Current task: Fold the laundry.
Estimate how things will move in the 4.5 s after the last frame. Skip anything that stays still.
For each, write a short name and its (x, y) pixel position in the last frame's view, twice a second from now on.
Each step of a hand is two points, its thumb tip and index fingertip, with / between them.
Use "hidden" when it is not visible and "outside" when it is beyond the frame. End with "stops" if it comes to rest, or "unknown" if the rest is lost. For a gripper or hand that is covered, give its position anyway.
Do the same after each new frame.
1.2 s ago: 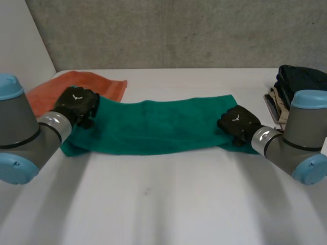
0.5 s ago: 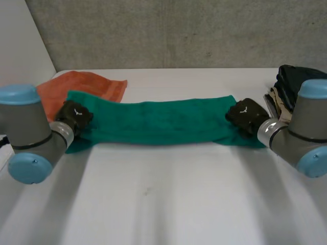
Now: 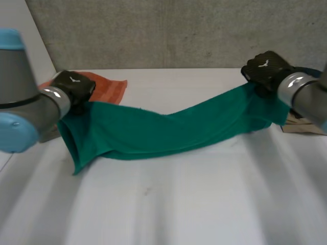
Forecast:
green towel: (168, 130) (167, 136) (167, 137) (179, 129) (195, 119) (192, 78) (188, 36) (172, 117) (174, 111) (176, 105)
left black-gloved robot hand: (81, 110)/(87, 102) (88, 126)/(101, 94) (86, 146)/(101, 119) (91, 146)/(103, 128) (99, 140)/(107, 130) (104, 91)/(110, 78) (109, 41)/(113, 27) (111, 144)/(118, 134) (78, 108)/(89, 97) (46, 73)/(59, 60)
right black-gloved robot hand: (258, 92)/(249, 82) (253, 113)/(239, 85) (257, 121)/(243, 100) (264, 94)/(255, 79) (272, 58)/(268, 48) (276, 37)/(272, 27) (280, 16)/(275, 5) (255, 129)/(250, 118) (291, 91)/(288, 81) (326, 53)/(325, 43)

